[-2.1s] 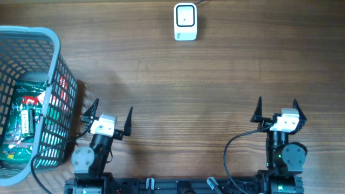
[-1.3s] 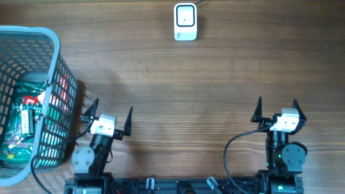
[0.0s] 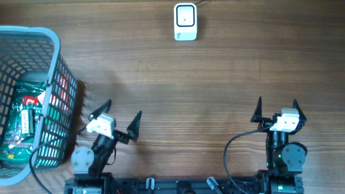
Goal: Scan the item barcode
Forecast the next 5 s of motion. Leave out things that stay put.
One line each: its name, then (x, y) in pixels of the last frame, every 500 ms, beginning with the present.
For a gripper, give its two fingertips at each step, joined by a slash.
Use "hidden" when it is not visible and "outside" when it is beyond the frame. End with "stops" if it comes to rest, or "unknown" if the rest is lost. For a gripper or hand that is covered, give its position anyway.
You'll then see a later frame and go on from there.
small jar with green lid: (55, 107) (55, 107) hidden (55, 107) (55, 107) (55, 107) hidden hidden hidden (24, 108) hidden
robot's left gripper: (112, 101)/(139, 112) (124, 103)/(145, 117) (98, 73)/(124, 66) (8, 67)/(25, 33) (14, 120)/(24, 90) (44, 131)/(50, 105) (49, 138)/(57, 113) (48, 139)/(55, 114) (42, 132)/(48, 112) (17, 91)/(20, 64) (149, 76)/(171, 67)

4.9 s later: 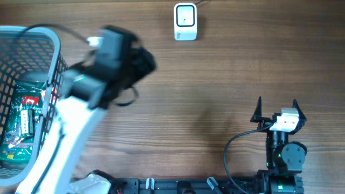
small pink and white packet: (49, 95) (49, 95) (49, 95) (49, 95) hidden (49, 95) hidden hidden (16, 68) hidden hidden
robot's left gripper: (130, 71)/(151, 58) (181, 95)/(200, 93) (178, 92)/(196, 87) (179, 79)/(206, 76) (9, 80)/(25, 43) (35, 106)/(36, 77) (54, 108)/(56, 85) (53, 103)/(53, 102) (87, 70)/(88, 69) (157, 109)/(158, 109) (146, 104)/(171, 96)

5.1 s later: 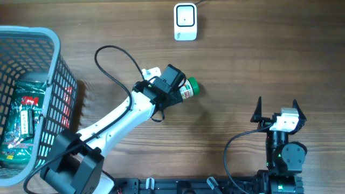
small pink and white packet: hidden hidden hidden hidden hidden hidden (142, 111) (142, 111) (146, 109) (157, 102) (156, 102)
robot's left gripper: (150, 101)/(175, 94) (155, 102)/(171, 99) (150, 108)/(174, 104) (151, 130)/(175, 135) (168, 119)/(191, 128) (177, 82)/(201, 94) (136, 61)/(162, 58) (141, 100)/(141, 100) (142, 106)/(142, 106) (158, 98)/(160, 97) (116, 33)/(148, 18)

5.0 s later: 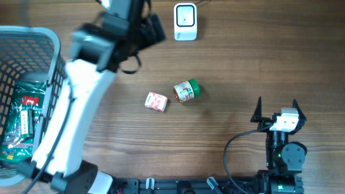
robot's left gripper: (127, 39)/(158, 26) outside (15, 119)/(16, 91) (17, 118)/(37, 97) outside/(9, 79) outside/(18, 105) (11, 126)/(36, 111) (25, 121)/(35, 115) (10, 113)/(19, 108) (15, 125)/(39, 110) (31, 117)/(36, 113)

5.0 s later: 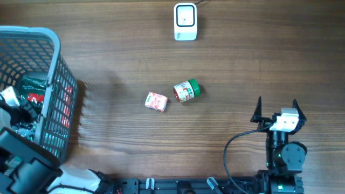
slim green and white pack: hidden hidden hidden (215, 99) (212, 92) stops
teal wipes pack: (52, 137) (52, 137) (52, 137) (52, 137) (52, 137) (52, 137) (52, 137) hidden (37, 85) (152, 97) (178, 123)
robot's left gripper: (30, 115)/(35, 112) (2, 59)/(8, 56) (176, 65)/(181, 66) (210, 101)/(219, 106) (177, 55)/(207, 70) outside/(2, 61) (35, 134)/(43, 107) (50, 142)/(50, 141) (4, 96)/(4, 96) (182, 100)/(182, 100) (116, 34)/(158, 27)

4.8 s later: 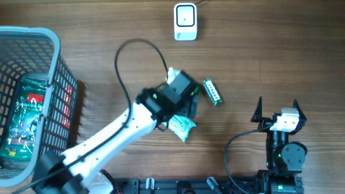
green 3M gloves bag: (29, 119) (29, 119) (29, 119) (29, 119) (29, 119) (29, 117) (7, 92) (102, 70) (136, 85) (144, 104) (144, 104)
robot's left gripper: (165, 99)/(192, 105) outside (16, 122)/(4, 98) (43, 126)/(34, 111) (27, 120)/(18, 97) (51, 125)/(30, 110) (15, 107)/(15, 107) (74, 57)/(75, 57) (132, 99)/(132, 99) (56, 52)/(83, 29) (24, 103)/(0, 79)

